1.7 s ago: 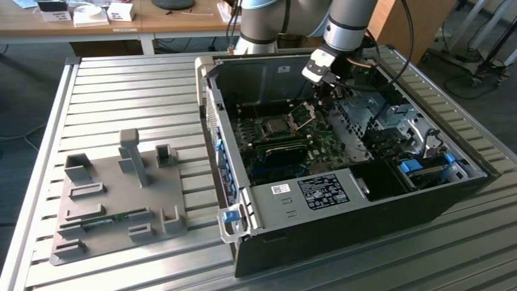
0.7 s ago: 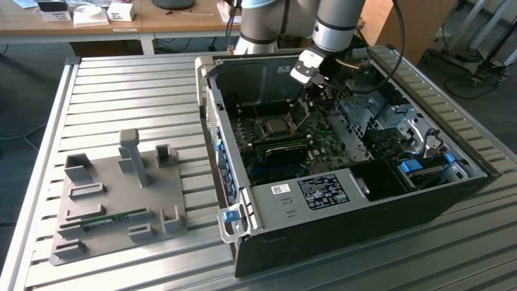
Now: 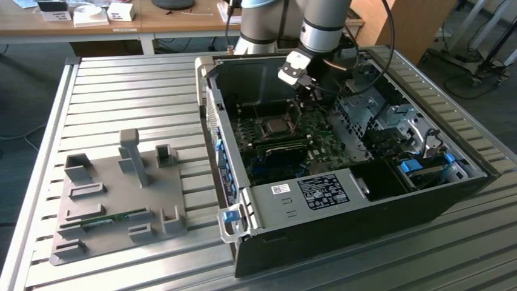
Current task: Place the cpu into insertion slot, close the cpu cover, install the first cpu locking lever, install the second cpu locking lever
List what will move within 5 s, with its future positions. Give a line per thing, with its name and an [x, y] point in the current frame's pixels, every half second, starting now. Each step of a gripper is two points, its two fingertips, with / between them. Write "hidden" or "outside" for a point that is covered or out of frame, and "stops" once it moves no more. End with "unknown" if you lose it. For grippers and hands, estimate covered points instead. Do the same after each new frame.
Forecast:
metal CPU socket cover: [291, 114] [282, 122] [277, 126] stops
gripper: [302, 111]/[302, 111] [298, 111]/[298, 111] [296, 112]/[296, 112] [296, 112]/[296, 112] [295, 112]/[295, 112] [295, 113]/[295, 112] [295, 113]/[295, 112] [295, 113]/[295, 112] [292, 113]/[292, 113] [287, 114]/[287, 114] [283, 116]/[283, 116]

